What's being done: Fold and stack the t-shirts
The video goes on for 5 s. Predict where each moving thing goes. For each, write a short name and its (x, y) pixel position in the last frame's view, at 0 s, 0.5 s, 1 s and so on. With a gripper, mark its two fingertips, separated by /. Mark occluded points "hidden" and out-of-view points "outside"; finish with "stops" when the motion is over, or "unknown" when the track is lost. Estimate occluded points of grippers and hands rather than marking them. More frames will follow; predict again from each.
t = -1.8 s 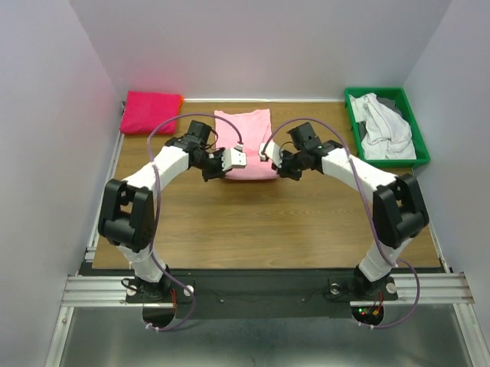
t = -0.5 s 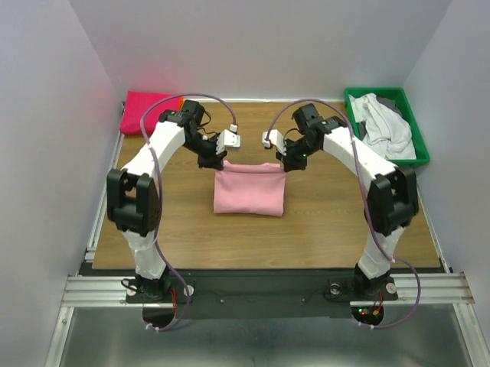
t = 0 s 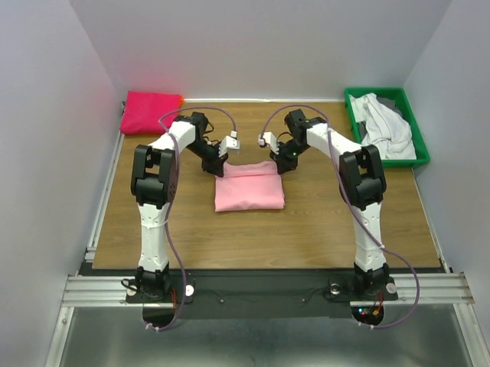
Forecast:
light pink t-shirt: (249, 187) (250, 207) (251, 203) (251, 202) (249, 197) (248, 190) (248, 184) (251, 170) (250, 170) (248, 173) (247, 175)
robot's left gripper: (223, 176)/(223, 176) (223, 191)/(223, 192) (211, 166)/(213, 176) (228, 174)/(229, 179) (228, 172)/(230, 173) (231, 170)/(234, 172) (232, 179)/(235, 177) (245, 183)/(247, 184) (235, 192)/(237, 190) (223, 197)/(226, 197) (176, 161)/(188, 161)
robot's right gripper: (279, 174)/(279, 174) (283, 189)/(283, 189) (281, 175)/(284, 169) (270, 178)/(271, 177) (263, 172)/(264, 172) (261, 159)/(263, 159) (249, 183)/(252, 184) (252, 179)/(254, 180) (262, 187)/(264, 189) (275, 171)/(277, 173) (232, 181)/(235, 177)

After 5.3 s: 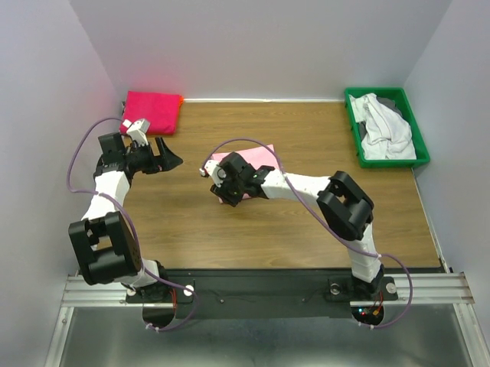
light pink t-shirt: (247, 174) (247, 172) (246, 172) (246, 173) (245, 172) (244, 171) (244, 171) (243, 171) (223, 150) (199, 123) (184, 111)
robot's left gripper: (166, 162)/(182, 160) (167, 170)/(183, 166) (170, 177)/(185, 171) (176, 186)/(189, 178) (198, 181)/(210, 172) (211, 177)/(221, 165) (217, 167)/(224, 158) (222, 161)/(224, 158) (210, 138)/(210, 138) (188, 99)/(189, 99) (176, 83)/(177, 84)
robot's right gripper: (224, 200)/(228, 194) (226, 199)/(228, 195) (222, 204)/(226, 195) (222, 196)/(222, 196) (222, 193)/(222, 193) (219, 187)/(219, 187) (215, 183)/(215, 183) (215, 181)/(215, 181) (226, 173)/(242, 159) (252, 164)/(270, 151) (253, 164)/(270, 152)

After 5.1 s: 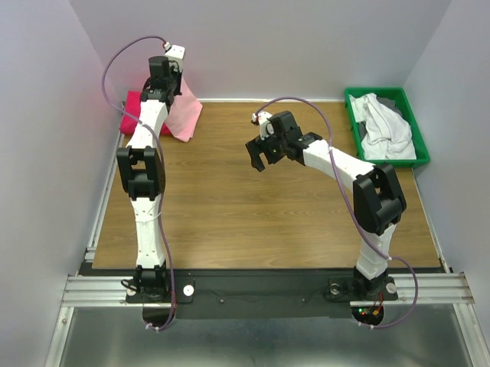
light pink t-shirt: (181, 109) (181, 107) (177, 98) (168, 99) (163, 104) (162, 105) (159, 106) (158, 106) (155, 109) stops
robot's left gripper: (175, 83)/(175, 83) (175, 79)/(176, 79) (172, 70)/(173, 70) (160, 70)/(160, 70) (153, 78)/(153, 78) (147, 78)/(147, 78) (140, 84)/(140, 84) (136, 88)/(136, 88) (118, 87)/(136, 91) (124, 82)/(128, 83) (122, 113)/(123, 113)

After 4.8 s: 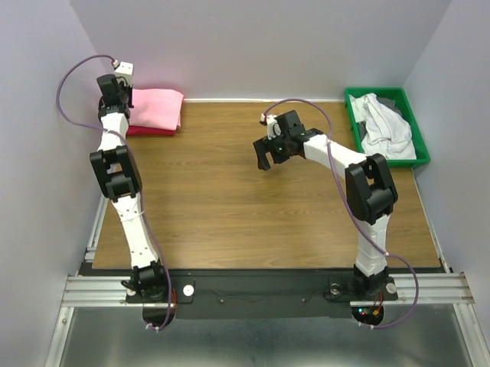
robot's left gripper: (124, 97)/(124, 97) (118, 115)/(118, 115) (116, 84)/(117, 84) (131, 94)/(132, 94) (128, 99)/(128, 99) (130, 97)/(130, 97) (117, 68)/(117, 68) (120, 94)/(120, 94) (122, 104)/(122, 104) (119, 109)/(119, 109) (95, 73)/(96, 75)

